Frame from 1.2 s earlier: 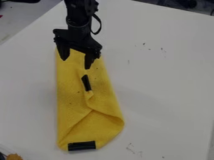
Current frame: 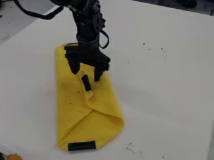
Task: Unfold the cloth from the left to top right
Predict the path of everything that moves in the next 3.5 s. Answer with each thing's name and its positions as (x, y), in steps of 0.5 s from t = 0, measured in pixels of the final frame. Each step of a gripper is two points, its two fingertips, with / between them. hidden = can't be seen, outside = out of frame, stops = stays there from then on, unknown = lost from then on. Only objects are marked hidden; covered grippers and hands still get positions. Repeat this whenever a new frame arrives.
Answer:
yellow cloth with black tape: (85, 100) (85, 100) (84, 99) (83, 96) (90, 90) (95, 87) (98, 86) (99, 86)
black robot gripper: (75, 74)/(97, 81) (80, 81)/(91, 85) (82, 80)/(87, 81) (99, 65)/(103, 66) (126, 67)/(131, 68) (140, 70)/(147, 70) (144, 70)/(156, 69) (147, 53)/(170, 60)

